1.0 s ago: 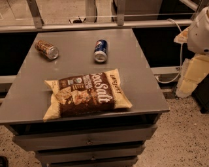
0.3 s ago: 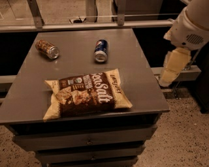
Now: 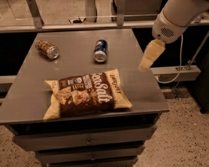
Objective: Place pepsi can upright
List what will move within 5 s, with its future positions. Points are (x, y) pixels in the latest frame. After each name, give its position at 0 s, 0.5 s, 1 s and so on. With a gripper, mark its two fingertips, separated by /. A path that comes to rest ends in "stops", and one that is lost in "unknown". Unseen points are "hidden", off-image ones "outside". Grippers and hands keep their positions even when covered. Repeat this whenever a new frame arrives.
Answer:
robot gripper: (141, 69)/(158, 32) (131, 65)/(154, 32) (123, 58)/(151, 30) (111, 44)/(142, 31) (93, 38)/(128, 35) (79, 39)/(116, 40) (78, 44)/(115, 44) (78, 49)/(115, 46) (82, 50)/(119, 46) (91, 52)/(113, 49) (93, 50)/(110, 47)

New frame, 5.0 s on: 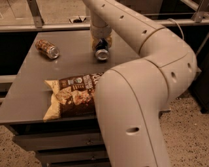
blue Pepsi can: (102, 48) (106, 43) (110, 42) (111, 37) (112, 33) (111, 34) (109, 37) (109, 39) (111, 40) (113, 40) (116, 41)
robot gripper: (93, 50)/(110, 47) (98, 45)/(113, 40) (101, 43)/(114, 37) (101, 37)/(111, 30) (101, 30)/(108, 24) (100, 33)/(107, 25) (99, 38)/(106, 26) (100, 41)/(106, 27) (103, 42)/(108, 28) (105, 42)/(111, 29) (108, 42)/(114, 30)

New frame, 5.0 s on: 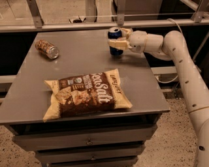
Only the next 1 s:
blue Pepsi can: (116, 41) (117, 45) (119, 45)
robot gripper: (108, 42)/(114, 30) (111, 48)/(118, 31) (115, 55)/(124, 28)

